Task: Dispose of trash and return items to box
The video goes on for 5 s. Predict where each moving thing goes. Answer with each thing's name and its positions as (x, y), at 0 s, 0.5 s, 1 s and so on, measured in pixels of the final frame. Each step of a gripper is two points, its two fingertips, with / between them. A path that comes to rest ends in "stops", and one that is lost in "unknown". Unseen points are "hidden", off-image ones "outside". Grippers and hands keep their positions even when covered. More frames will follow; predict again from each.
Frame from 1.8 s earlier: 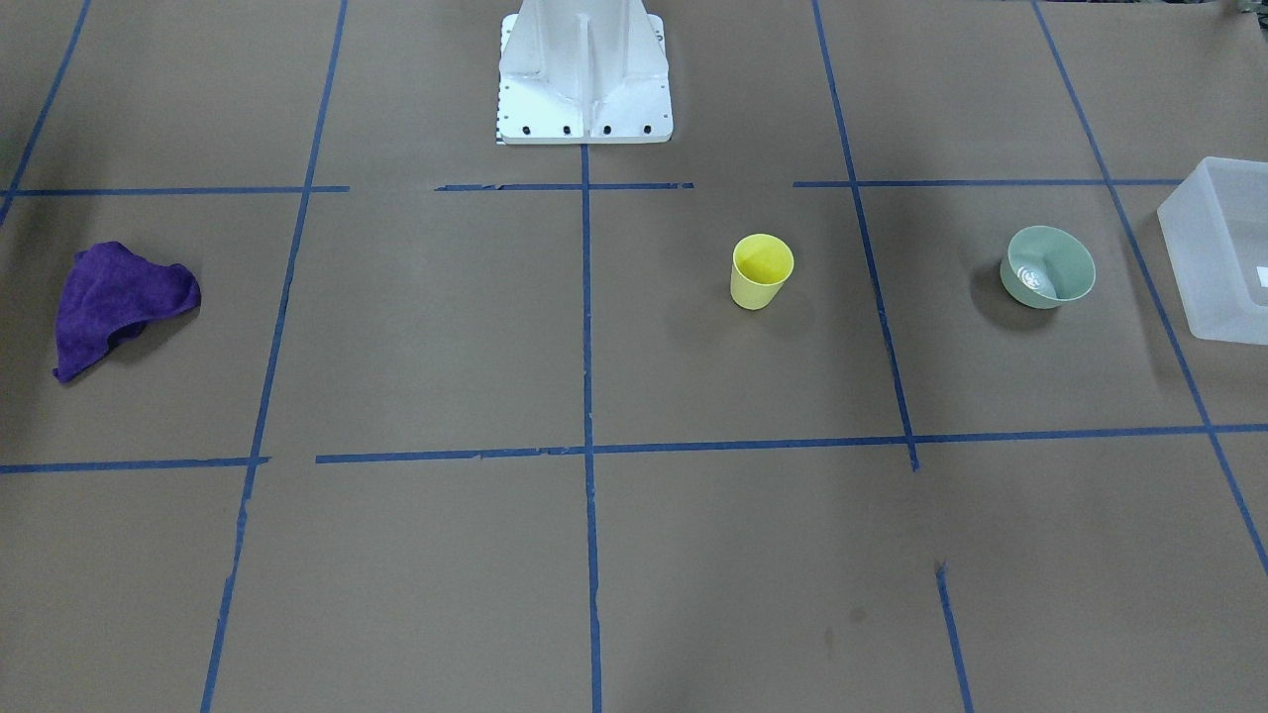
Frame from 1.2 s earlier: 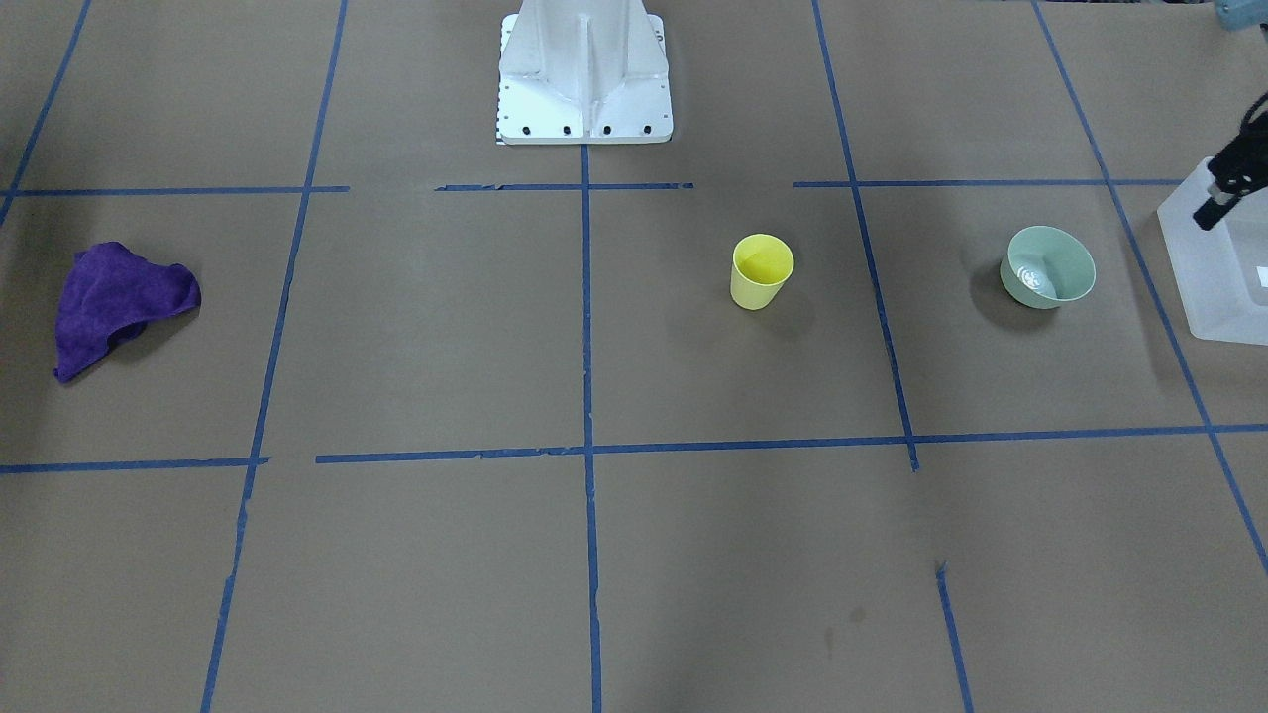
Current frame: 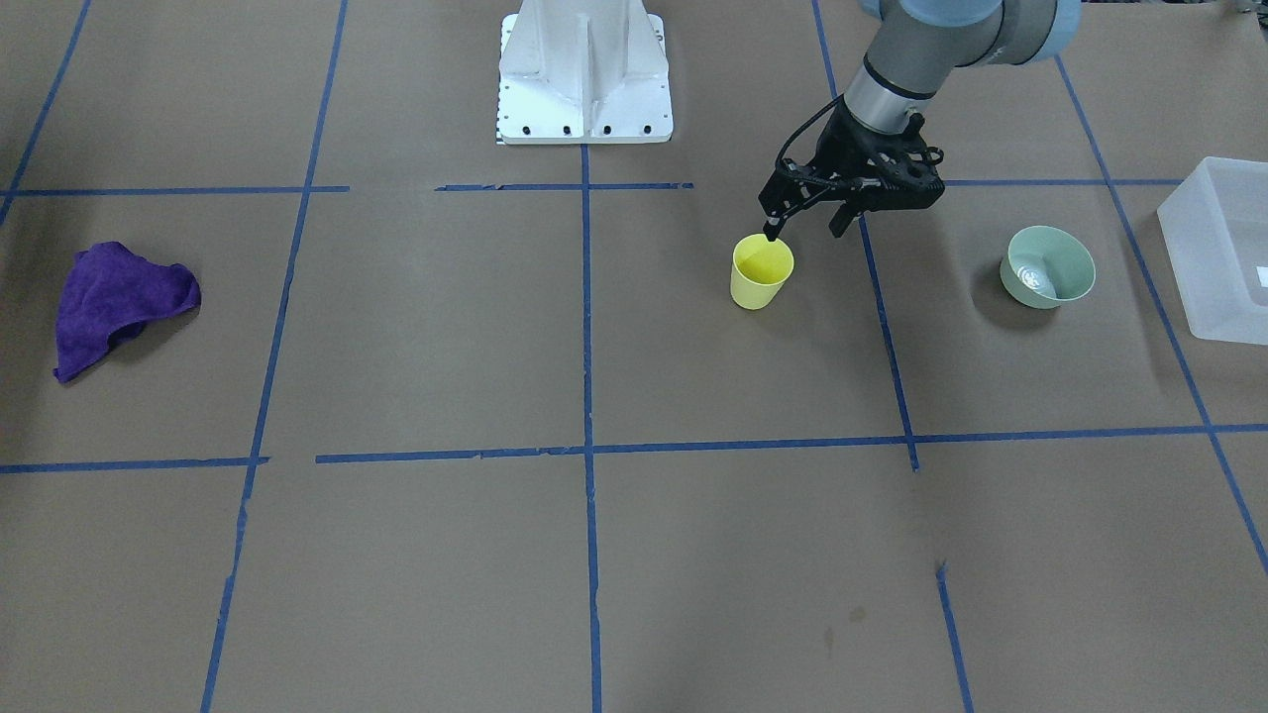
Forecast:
yellow cup: (761, 271) (761, 271) (764, 271) (800, 263) (835, 256) (966, 268) (1105, 281) (1217, 291) hidden hidden hidden
purple cloth: (119, 305) (119, 305) (119, 305) (119, 305) (119, 305) (119, 305) (119, 305) (119, 305) (115, 301) (101, 270) (93, 254)
robot's left gripper: (833, 233)/(771, 235) (819, 249)/(760, 255) (806, 258)/(761, 264) (778, 259)/(777, 260) (854, 252)/(852, 252) (1016, 270)/(1013, 270) (1186, 282)/(1182, 282) outside outside outside outside
robot's right gripper: outside outside outside outside outside (8, 303)/outside (109, 284)/(40, 283) (158, 273)/(92, 271) (138, 267)/(113, 266) (94, 231)/(91, 231) outside

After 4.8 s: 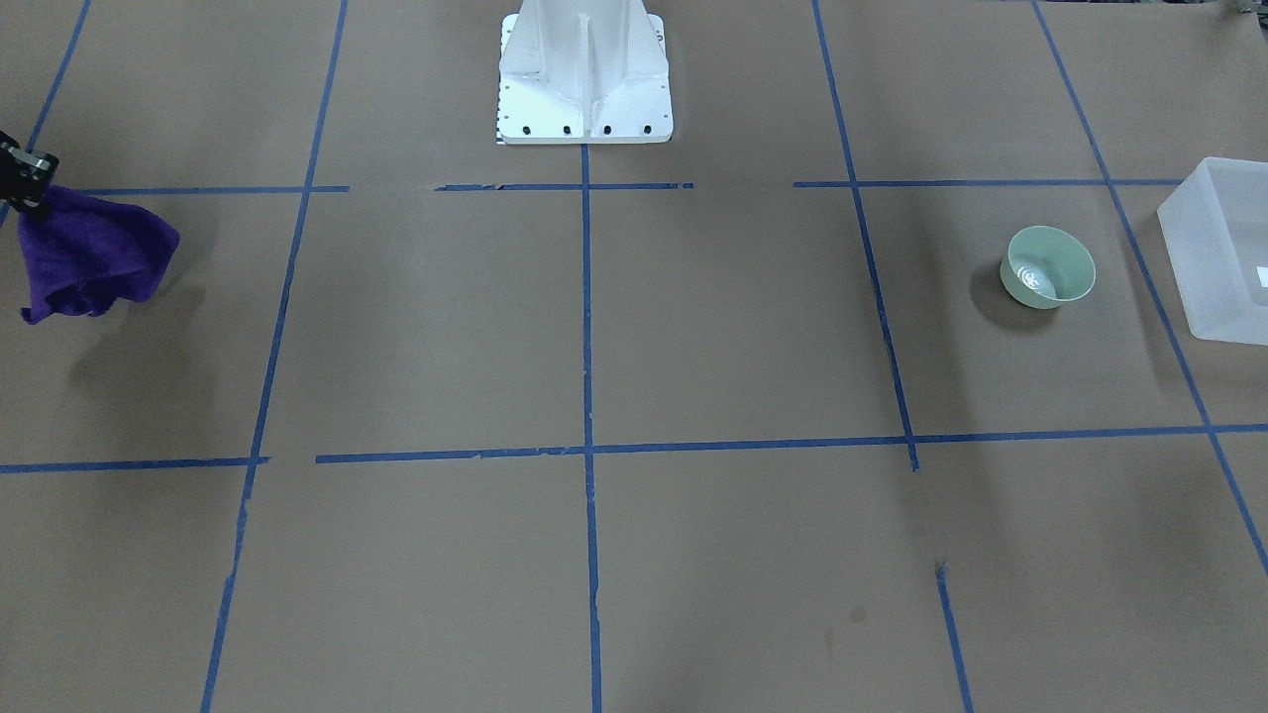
robot's left gripper: outside outside outside outside outside/(1259, 251) outside outside (1244, 280)/(1170, 274) (1157, 282)/(1095, 276) (1136, 280)/(1078, 275) (1102, 283)/(1062, 280)
robot's right gripper: (51, 213)/(49, 213) outside outside outside outside outside outside outside outside outside outside

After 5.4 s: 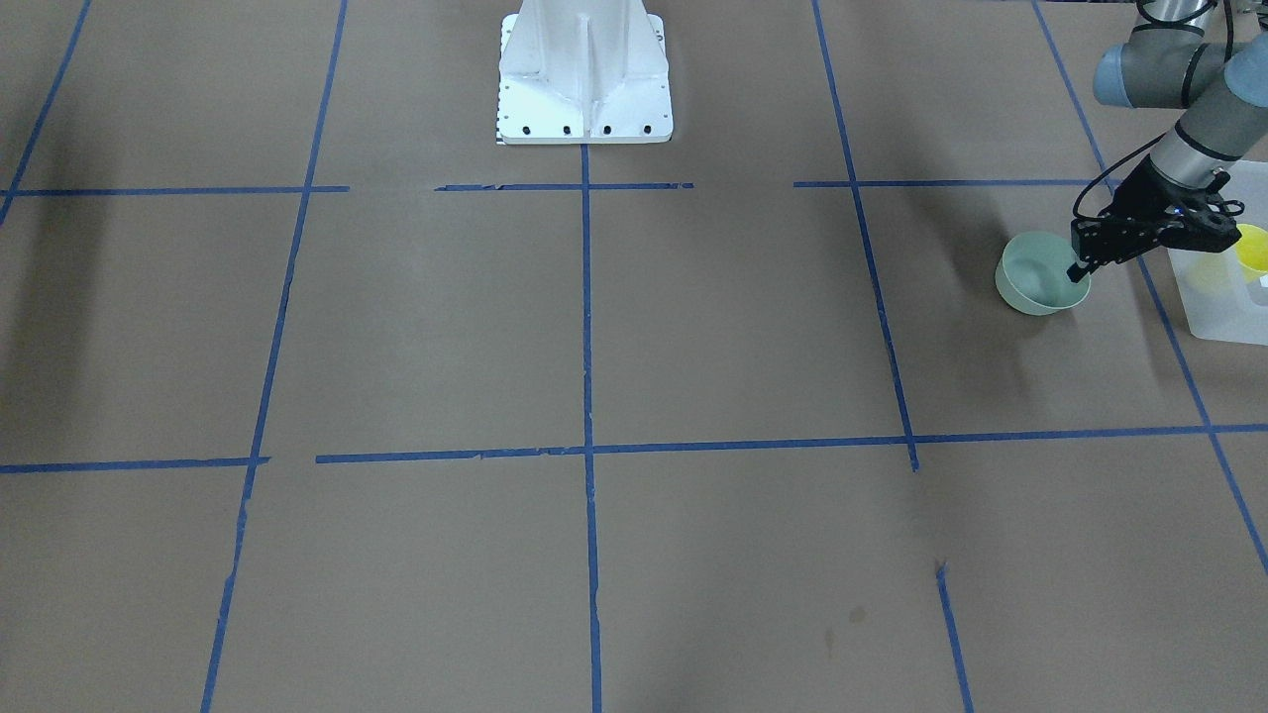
pale green bowl: (1042, 273) (1111, 261) (1181, 250) hidden hidden hidden hidden hidden hidden hidden hidden
robot's left gripper: (1075, 280)/(1073, 280) (1083, 240)/(1082, 240) (1192, 254)/(1190, 253) outside outside outside outside outside outside outside outside

